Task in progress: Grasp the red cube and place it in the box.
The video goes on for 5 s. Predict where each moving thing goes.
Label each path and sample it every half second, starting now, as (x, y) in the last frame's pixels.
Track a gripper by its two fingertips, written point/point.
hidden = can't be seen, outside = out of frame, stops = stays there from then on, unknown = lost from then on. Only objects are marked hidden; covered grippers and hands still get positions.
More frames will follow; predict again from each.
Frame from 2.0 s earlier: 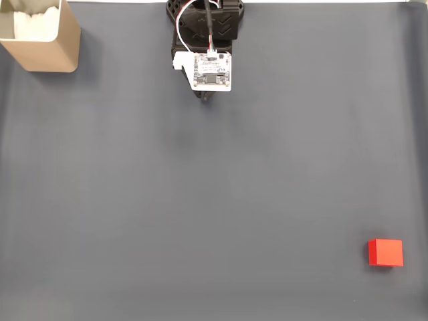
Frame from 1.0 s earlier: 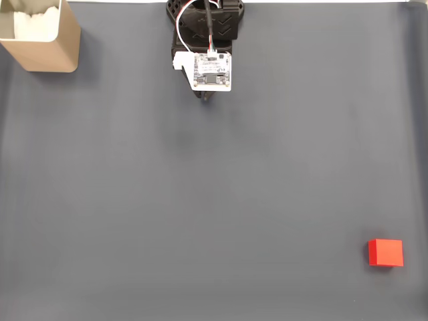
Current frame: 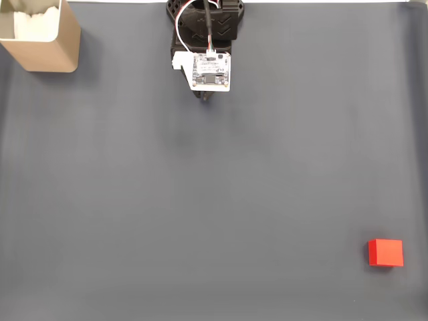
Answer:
black robot gripper: (199, 98)/(205, 100) (198, 115)/(204, 117) (200, 123)/(207, 125) (221, 128)/(229, 128) (271, 155)/(279, 153) (322, 182)/(330, 177) (359, 211)/(371, 202) (376, 241)/(398, 226) (378, 253)/(406, 233) (376, 253)/(406, 233) (367, 258)/(399, 237)

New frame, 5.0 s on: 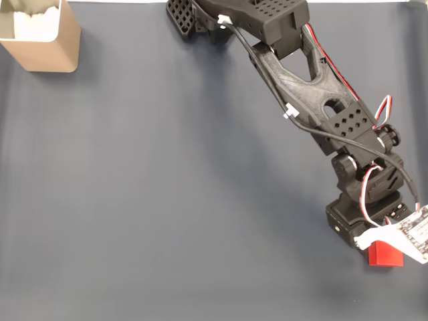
red cube: (386, 253) (386, 253) (386, 253) (386, 253) (388, 251) (390, 249) (393, 247) (395, 245) (395, 245) (385, 235) (376, 224)
black robot gripper: (367, 258)/(399, 237) (370, 264)/(402, 241) (369, 265)/(401, 243) (369, 266)/(401, 243) (372, 264)/(402, 243) (376, 260)/(403, 242) (381, 257)/(405, 240) (383, 257)/(406, 239) (383, 257)/(406, 239) (373, 246)/(397, 228) (362, 236)/(388, 218)

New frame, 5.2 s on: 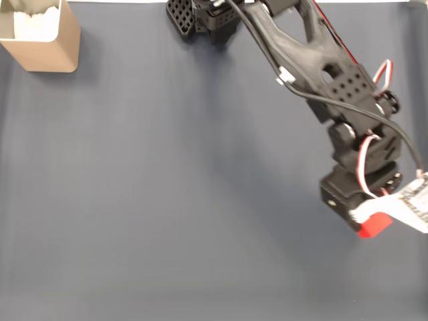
red cube: (372, 219) (288, 208) (199, 188) (87, 132) (45, 76) (28, 33) (21, 15) (19, 10) (17, 6) (22, 5) (26, 2)
black robot gripper: (358, 231)/(385, 213) (272, 215)/(305, 210) (182, 190)/(219, 197) (71, 124)/(103, 149) (34, 62)/(54, 96) (21, 18)/(30, 53) (16, 3)/(19, 34) (15, 1)/(16, 26) (15, 0)/(14, 21) (20, 0)/(17, 19) (24, 0)/(20, 13)

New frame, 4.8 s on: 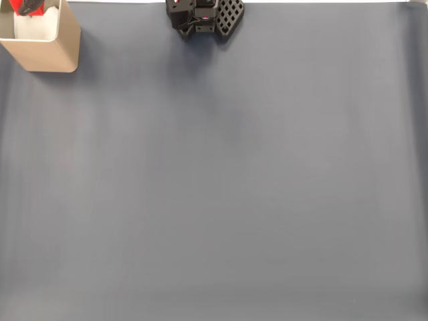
red cube: (26, 3) (25, 1) (32, 14) (39, 27) stops
black robot gripper: (24, 0)/(20, 13) (23, 0)/(19, 11) (23, 0)/(20, 24) (23, 0)/(22, 36) (22, 0)/(17, 36) (15, 0)/(13, 0) (17, 19)/(18, 28) (75, 96)/(80, 103) (142, 144)/(149, 148) (183, 136)/(191, 138) (201, 129)/(208, 131)

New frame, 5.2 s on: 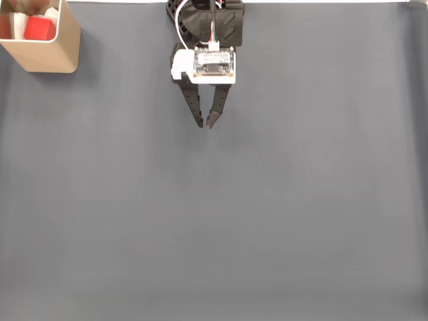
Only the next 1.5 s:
black robot gripper: (201, 127)/(209, 128) (205, 118)/(212, 119) (205, 104)/(211, 106) (205, 98)/(211, 100)

